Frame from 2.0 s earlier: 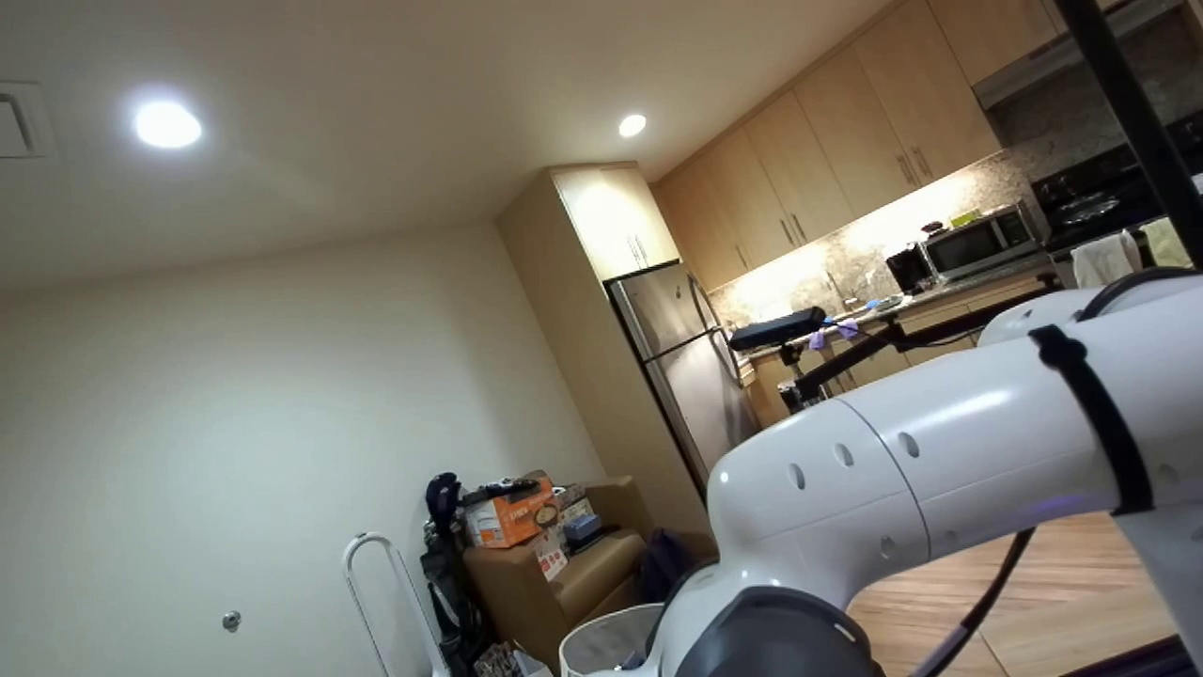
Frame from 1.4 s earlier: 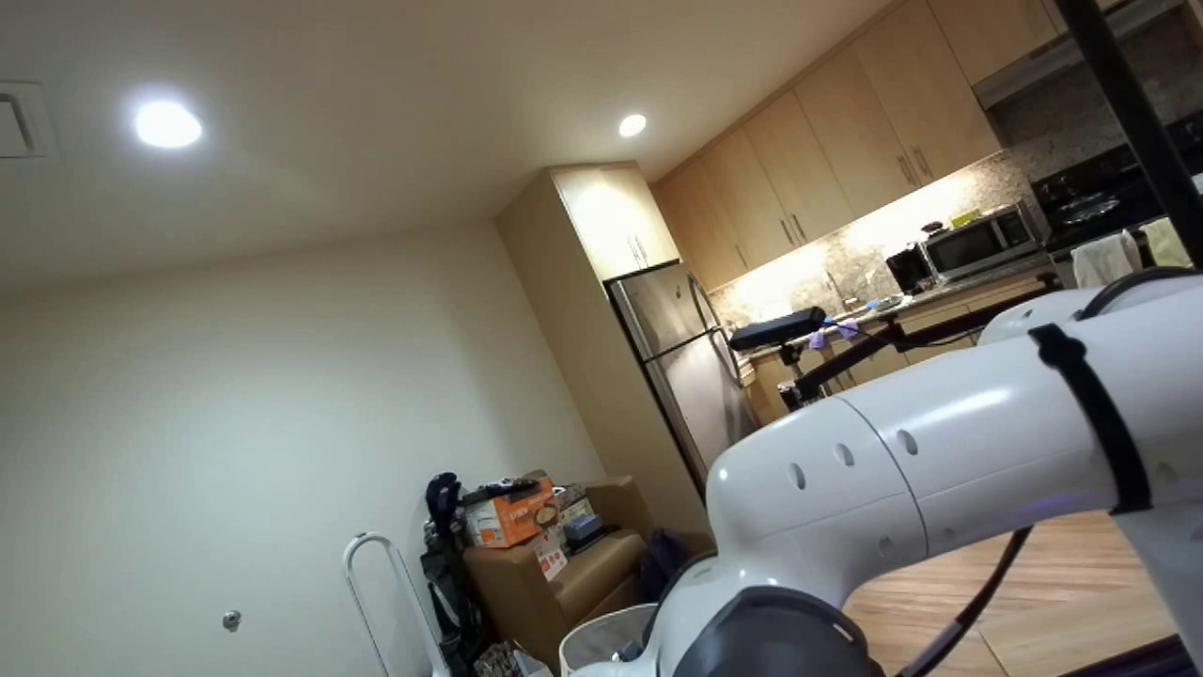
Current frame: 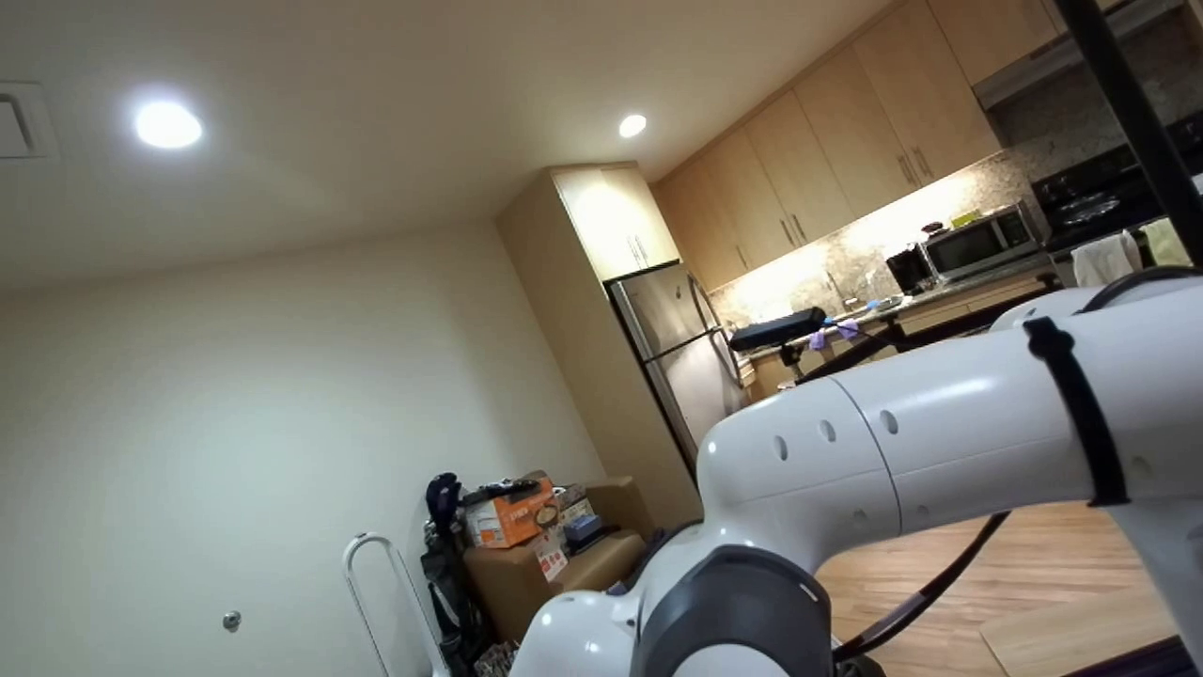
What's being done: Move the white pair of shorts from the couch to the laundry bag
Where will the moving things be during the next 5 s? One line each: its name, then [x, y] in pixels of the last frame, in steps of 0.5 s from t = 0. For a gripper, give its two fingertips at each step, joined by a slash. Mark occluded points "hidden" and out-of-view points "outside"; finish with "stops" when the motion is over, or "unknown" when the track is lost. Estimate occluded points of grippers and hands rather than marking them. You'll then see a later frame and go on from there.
white shorts: hidden hidden hidden hidden hidden hidden hidden hidden [504, 671] [553, 620] [591, 591]
gripper: outside outside outside outside outside outside outside outside outside [524, 513]/[522, 517] [580, 449]/[578, 452]

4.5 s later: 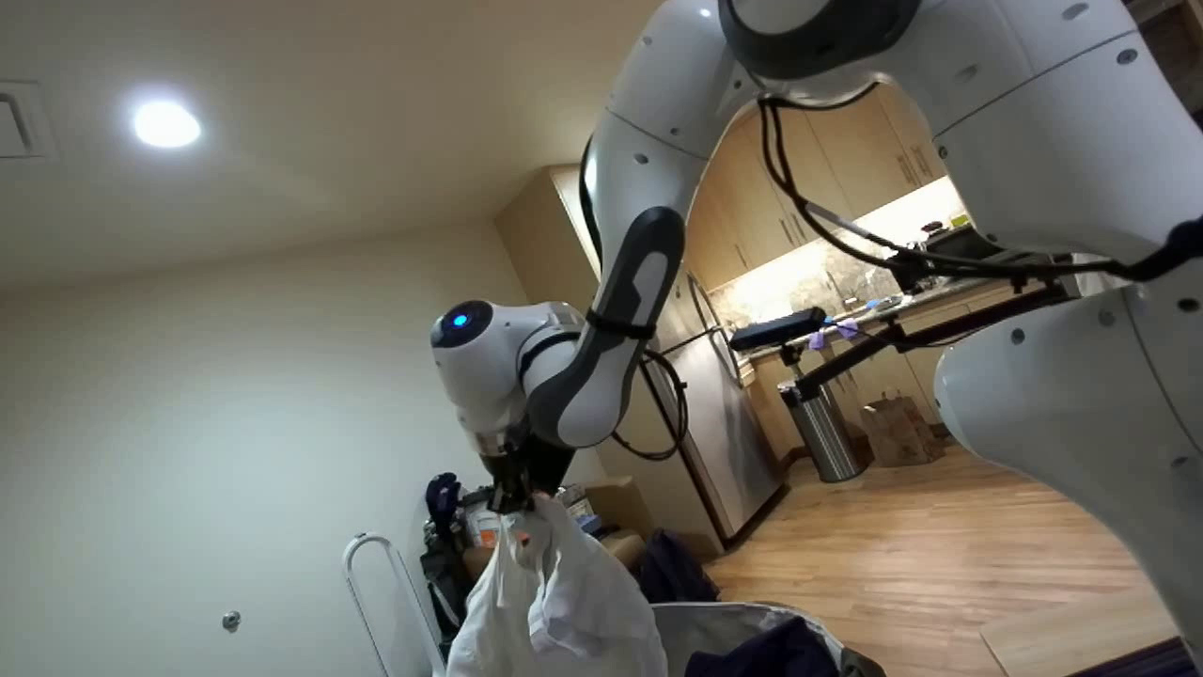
white shorts: [556, 617] [595, 591] [677, 581] [773, 577] [774, 577] [773, 579] [770, 583] [760, 588] [758, 593] [739, 610] [733, 619]
gripper: [528, 505]/[526, 509] [586, 447]/[583, 449] [683, 422]/[680, 425] [710, 421]/[708, 424] [723, 427]/[720, 430] [725, 432]/[722, 434] [725, 434]/[722, 436] [695, 457]/[691, 459] [680, 482]/[677, 484] [646, 534]/[643, 536] [630, 571]/[627, 573]

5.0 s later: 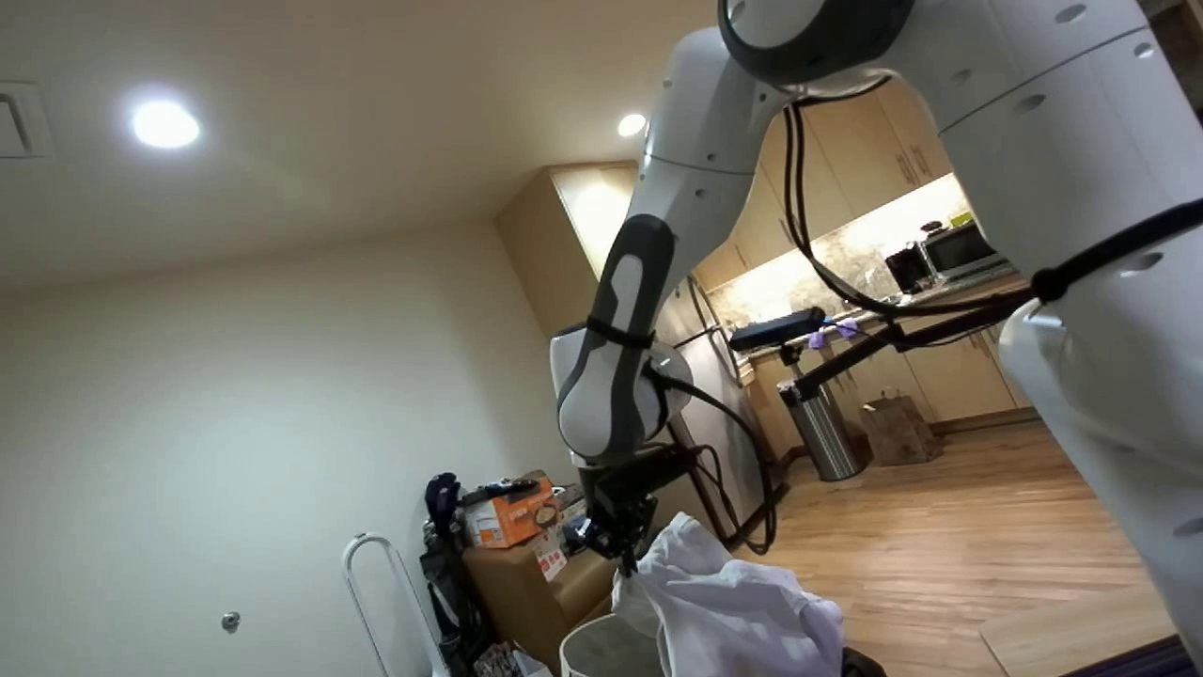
white shorts: [733, 619] [737, 624] [752, 627] [769, 629] [774, 640] [774, 644] [776, 657] [785, 663] [784, 668] stops
gripper: [630, 571]/[627, 573] [634, 587]/[630, 588] [643, 590]/[640, 592] [707, 548]/[704, 550] [721, 580]/[720, 582] [720, 589]/[717, 592] [740, 655]/[738, 658] outside outside outside outside

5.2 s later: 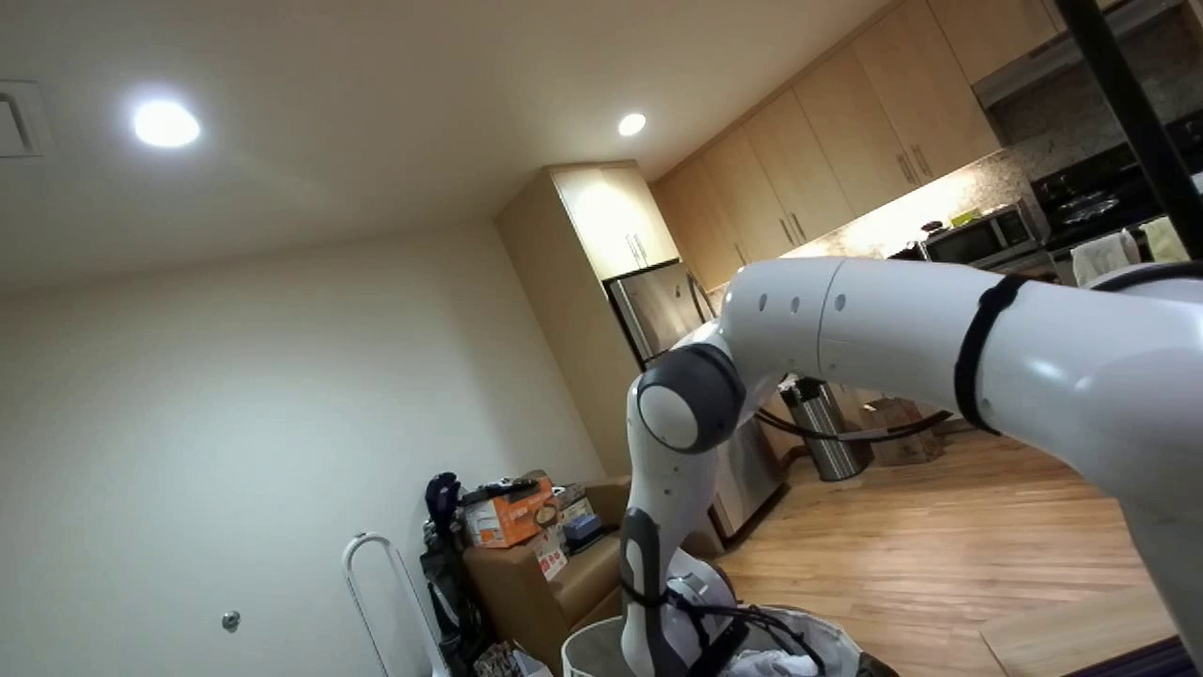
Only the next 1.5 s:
gripper: outside [643, 612]/[612, 646] [601, 592]/[573, 624] outside

